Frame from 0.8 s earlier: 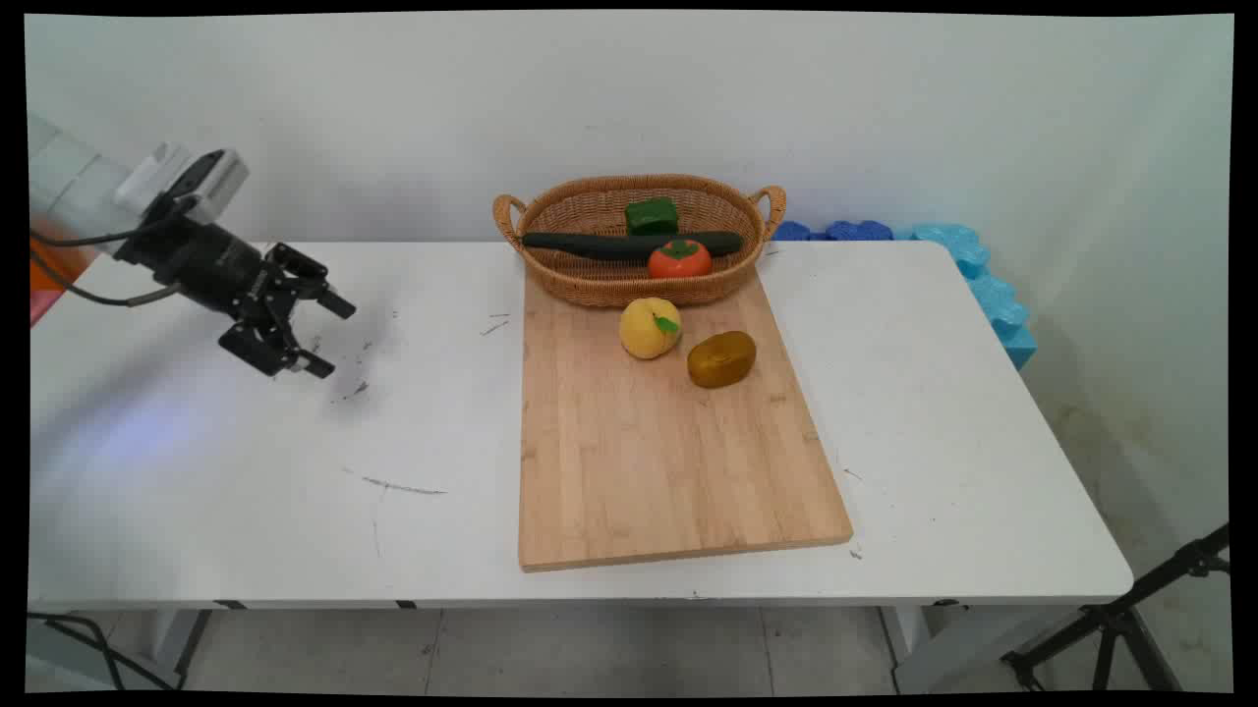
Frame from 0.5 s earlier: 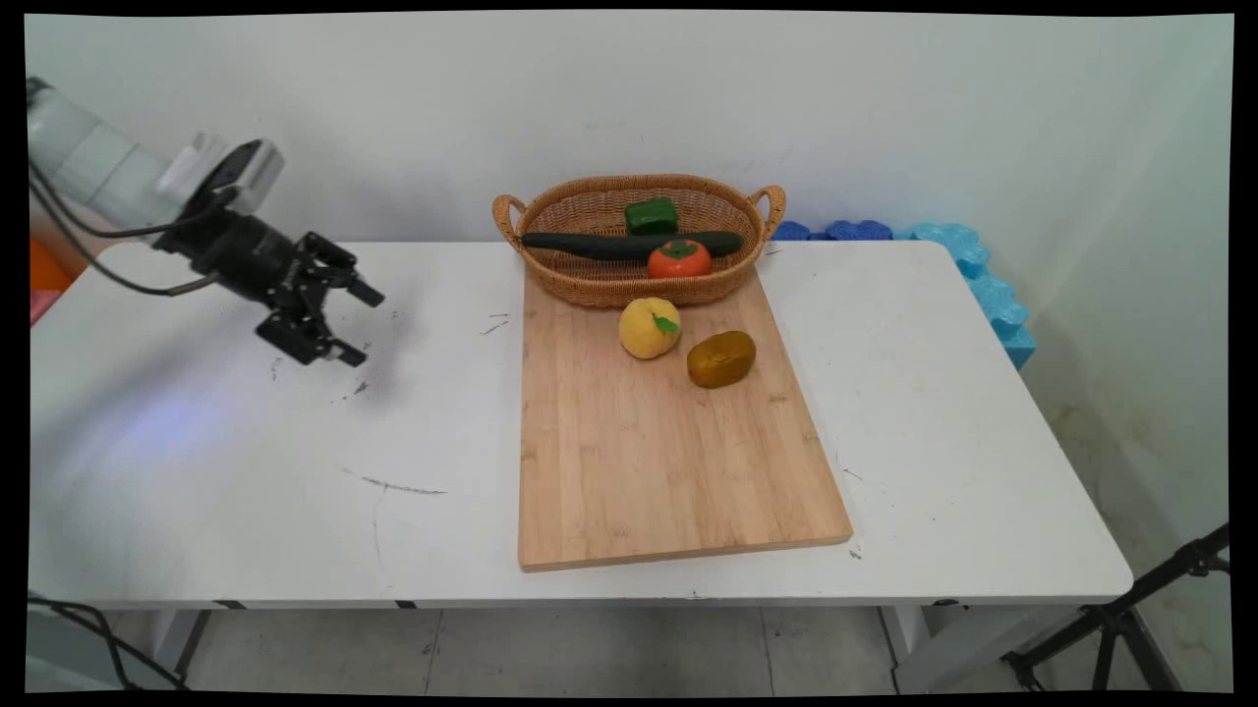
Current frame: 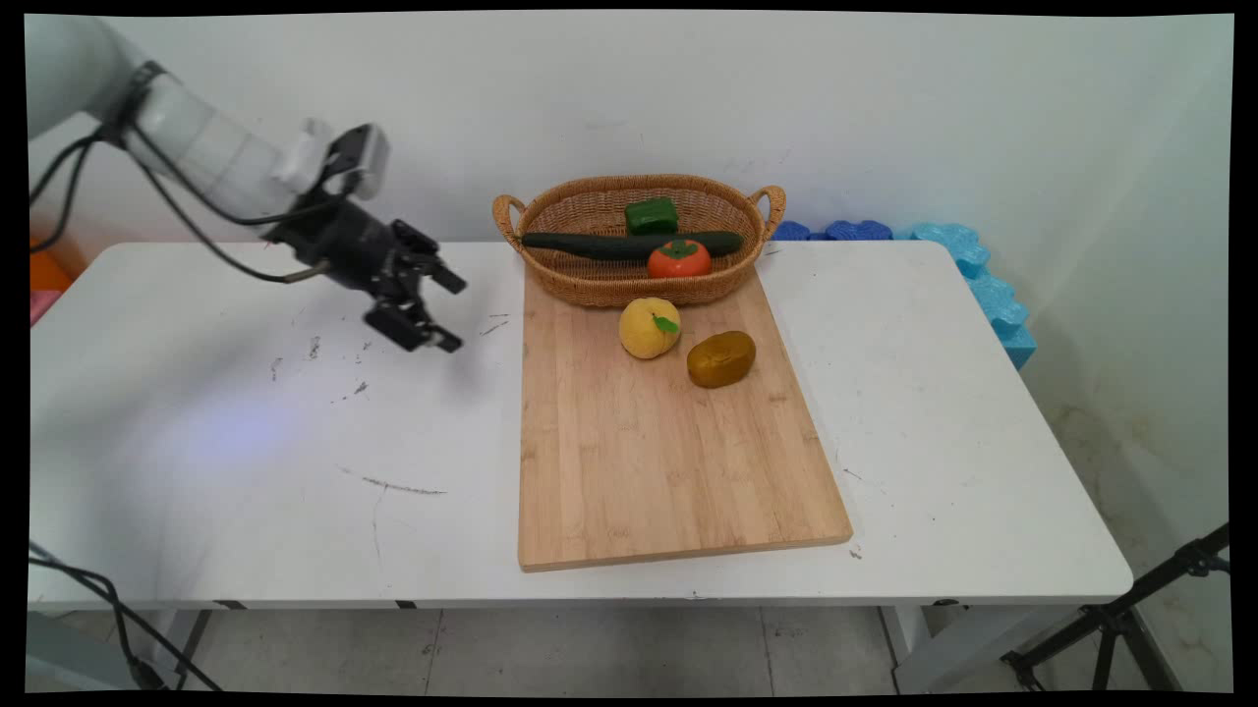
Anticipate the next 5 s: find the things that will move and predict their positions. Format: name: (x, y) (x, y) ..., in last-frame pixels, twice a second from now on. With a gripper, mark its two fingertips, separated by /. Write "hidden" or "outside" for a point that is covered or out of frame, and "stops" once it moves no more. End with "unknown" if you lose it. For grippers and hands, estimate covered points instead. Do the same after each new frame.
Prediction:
brown oval kiwi fruit: (721, 359) (721, 359) (721, 359) (721, 359) (721, 359) (721, 359) (724, 362) (730, 351) (727, 306) (695, 254) (649, 206)
black two-finger gripper: (458, 348)/(462, 287) (545, 346)/(538, 287) (631, 344)/(615, 287) (699, 350)/(675, 294) (731, 366)/(704, 311) (748, 384)/(722, 331) (746, 382)/(727, 344) (750, 368)/(734, 337) (748, 323)/(733, 294) (716, 273)/(704, 246) (666, 228)/(658, 202)

